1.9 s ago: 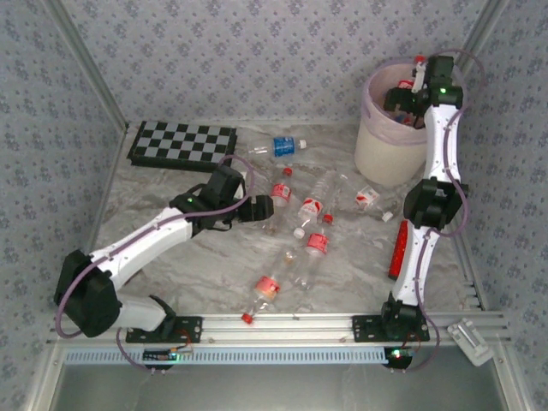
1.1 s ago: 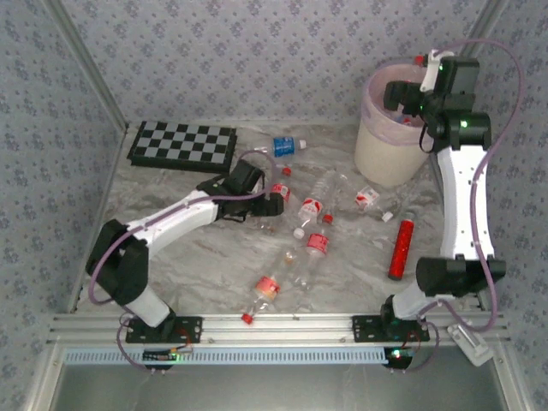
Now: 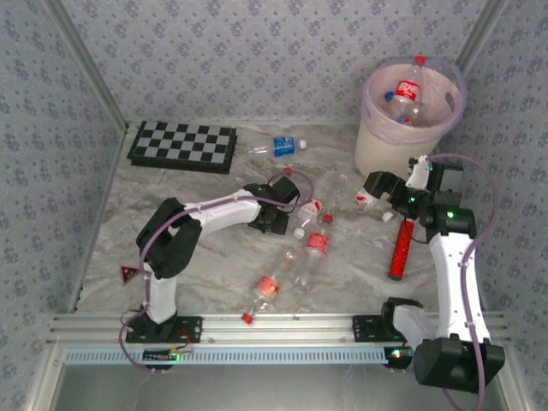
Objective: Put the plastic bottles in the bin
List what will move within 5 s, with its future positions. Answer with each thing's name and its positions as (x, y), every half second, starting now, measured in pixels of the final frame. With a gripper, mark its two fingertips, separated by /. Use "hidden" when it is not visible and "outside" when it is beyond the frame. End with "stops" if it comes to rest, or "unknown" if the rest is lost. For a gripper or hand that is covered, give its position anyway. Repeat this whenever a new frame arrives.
clear bottle with red label and red cap: (406, 92) (406, 92) (406, 92) (406, 92) (405, 92) (405, 92) (403, 92) (400, 92) (397, 92) (390, 92) (391, 93)
clear bottle with red label and red cap: (278, 200) (284, 186) (296, 182) (301, 178) (352, 140) (403, 102) (430, 84) (421, 97) (413, 110) (411, 116) (412, 116)
robot's left gripper: (261, 224)/(278, 228) (262, 214)/(277, 218) (278, 212)/(291, 216) (283, 210)/(296, 214) (279, 206)/(302, 213) (268, 205)/(293, 212) (269, 209)/(295, 215) (273, 209)/(298, 214) (270, 210)/(296, 215) stops
robot's right gripper: (366, 182)/(387, 195) (334, 176)/(347, 185) (300, 168)/(317, 177) (302, 173)/(312, 178) (311, 160)/(318, 165) (401, 80)/(412, 83) (433, 77)/(446, 78) (426, 84)/(436, 85) (409, 117)/(417, 118) (406, 106)/(431, 111) (413, 75)/(439, 80)

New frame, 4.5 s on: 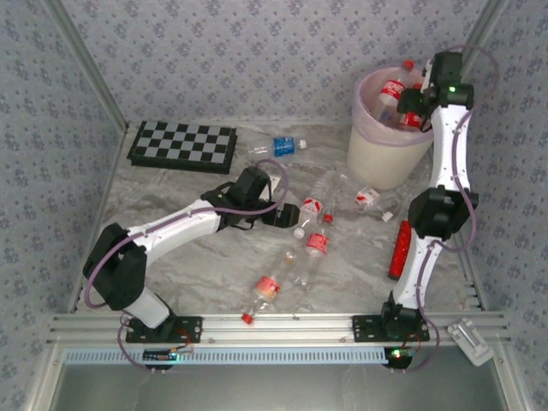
clear bottle with red-white label and white cap: (315, 201) (315, 201) (315, 201) (311, 196) (307, 191) (283, 173) (283, 180) (289, 184) (335, 145) (380, 106) (404, 93)
clear bottle with orange label and red cap: (271, 283) (271, 283) (271, 283) (267, 281) (264, 279) (258, 276) stops
clear bottle with red label and red cap: (313, 253) (313, 253) (313, 253) (319, 261) (324, 269) (325, 269) (313, 263) stops
robot's left gripper: (270, 211)/(296, 217) (268, 210)/(294, 215) (281, 204)/(306, 213) (297, 212)/(318, 224) (293, 206)/(307, 213) (269, 189)/(282, 195) (273, 199)/(284, 206) (278, 202)/(288, 209) (264, 193)/(289, 208) (262, 197)/(287, 211) (262, 197)/(287, 211)
robot's right gripper: (406, 106)/(432, 110) (412, 75)/(438, 80) (392, 123)/(422, 132) (388, 157)/(415, 170) (382, 163)/(405, 175) (331, 163)/(350, 169) (294, 157)/(312, 163) (299, 159)/(306, 162) (353, 102)/(364, 104) (448, 32)/(465, 36) (414, 64)/(428, 66)

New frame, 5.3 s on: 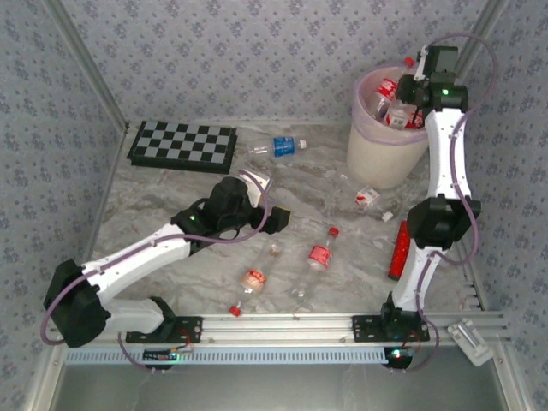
clear bottle with orange label and red cap: (256, 275) (256, 275) (256, 275) (256, 275) (257, 273) (258, 270) (278, 207) (294, 197) (298, 196) (333, 139) (376, 82)
robot's left gripper: (262, 199)/(287, 212) (257, 203)/(283, 217) (258, 206)/(284, 221) (244, 244)/(270, 262) (230, 281)/(256, 299) (240, 284)/(254, 295) (265, 215)/(279, 220) (286, 214)/(298, 221) (290, 214)/(300, 221) (287, 212)/(306, 227) (279, 214)/(300, 229)
robot's right gripper: (405, 88)/(417, 90) (396, 106)/(407, 108) (390, 102)/(416, 109) (408, 86)/(445, 95) (386, 113)/(418, 125) (377, 113)/(405, 123) (332, 157)/(348, 162) (297, 168)/(315, 174) (297, 165)/(307, 169) (324, 119)/(334, 121) (411, 26)/(430, 29)

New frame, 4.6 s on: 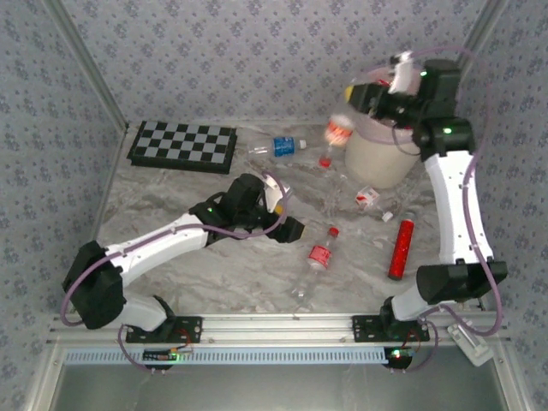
clear bottle with red label and red cap: (383, 92) (383, 92) (382, 94) (377, 102) stops
clear bottle with orange label and red cap: (342, 125) (385, 71) (390, 76) (377, 98) (373, 101) stops
clear bottle with red label and red cap: (315, 264) (315, 264) (315, 264) (315, 264) (315, 264) (315, 264) (315, 264) (315, 264) (316, 263) (315, 248) (299, 193)
robot's left gripper: (283, 213)/(303, 228) (278, 215)/(299, 229) (274, 216)/(296, 230) (273, 218)/(295, 232) (271, 220)/(293, 234) (271, 220)/(293, 234) (266, 216)/(289, 228) (291, 255)/(312, 274) (291, 281)/(312, 299) (294, 266)/(306, 275) (288, 217)/(299, 224)
robot's right gripper: (348, 93)/(360, 94) (420, 15)/(439, 18) (393, 53)/(408, 57) (372, 81)/(386, 86) (367, 85)/(380, 89) (375, 71)/(406, 81) (384, 65)/(404, 71) (394, 100)/(431, 110) (386, 131)/(418, 142) (373, 149)/(397, 158) (332, 173)/(343, 178)

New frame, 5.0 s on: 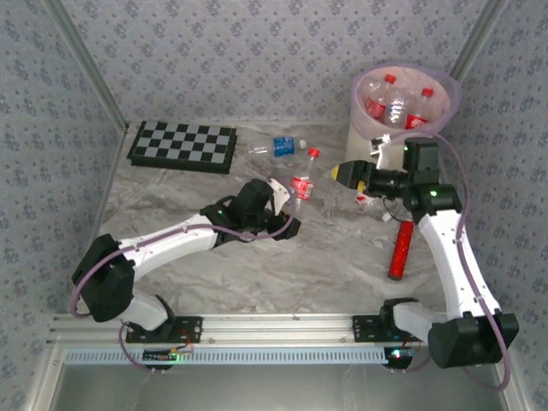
clear bottle with red label and red cap: (417, 119) (417, 119) (417, 119) (417, 119) (417, 119) (417, 119) (417, 120) (418, 127) (414, 137) stops
clear bottle with red-white label and white cap: (395, 111) (395, 111) (395, 111) (395, 111) (395, 111) (396, 113) (396, 117) (391, 125) (389, 134) stops
clear bottle with orange label and red cap: (372, 101) (372, 101) (372, 101) (372, 101) (372, 101) (372, 101) (372, 104) (373, 113) (372, 118) stops
clear bottle with red label and red cap: (299, 193) (305, 188) (308, 186) (349, 141) (390, 97) (396, 88) (379, 102) (363, 109) (357, 114) stops
clear bottle with red-white label and white cap: (361, 194) (361, 194) (361, 194) (361, 194) (361, 194) (361, 194) (361, 196) (358, 202) (356, 210) stops
cream bin with pink liner: (396, 124) (396, 124) (396, 124) (396, 124) (396, 124) (396, 124) (395, 126) (389, 134) (384, 141) stops
robot's left gripper: (288, 217)/(298, 224) (295, 215)/(304, 222) (298, 213)/(307, 220) (291, 204)/(312, 220) (287, 203)/(309, 218) (281, 205)/(305, 219) (279, 205)/(302, 218) (275, 205)/(299, 217) (263, 200)/(288, 208) (267, 200)/(291, 209) (305, 195)/(323, 213)
robot's right gripper: (333, 173)/(344, 179) (306, 164)/(322, 169) (313, 162)/(320, 164) (350, 111)/(358, 112) (430, 43)/(442, 46) (396, 78)/(406, 80) (383, 84)/(392, 86) (362, 89)/(370, 91) (358, 99)/(365, 101) (362, 98)/(379, 106) (391, 104)/(415, 115)

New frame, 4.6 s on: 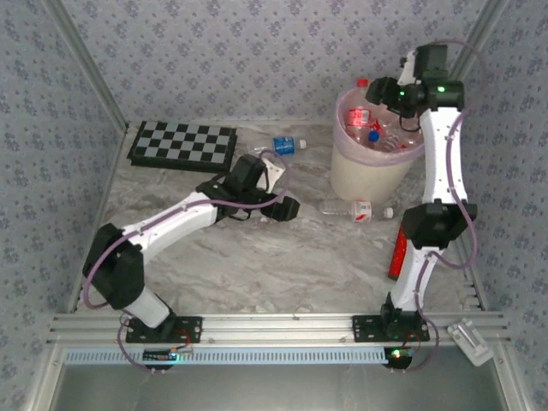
clear bottle with red-white label and white cap: (355, 211) (355, 212) (356, 213) (354, 215) (337, 215) (298, 201) (272, 179) (274, 174) (287, 155) (333, 112) (415, 92)
robot's left gripper: (273, 198)/(296, 209) (312, 195)/(328, 214) (325, 208)/(336, 230) (330, 212)/(338, 227) (318, 221)/(325, 232) (267, 218)/(276, 227) (254, 197)/(265, 204) (258, 194)/(269, 201) (257, 192)/(274, 203) (246, 194)/(270, 205) (247, 201)/(271, 205)
robot's right gripper: (371, 95)/(390, 104) (395, 116)/(418, 128) (413, 137)/(429, 152) (417, 141)/(432, 156) (416, 144)/(431, 158) (358, 138)/(376, 145) (296, 138)/(317, 145) (282, 144)/(297, 149) (287, 142)/(294, 145) (363, 68)/(373, 70) (442, 50)/(455, 53)

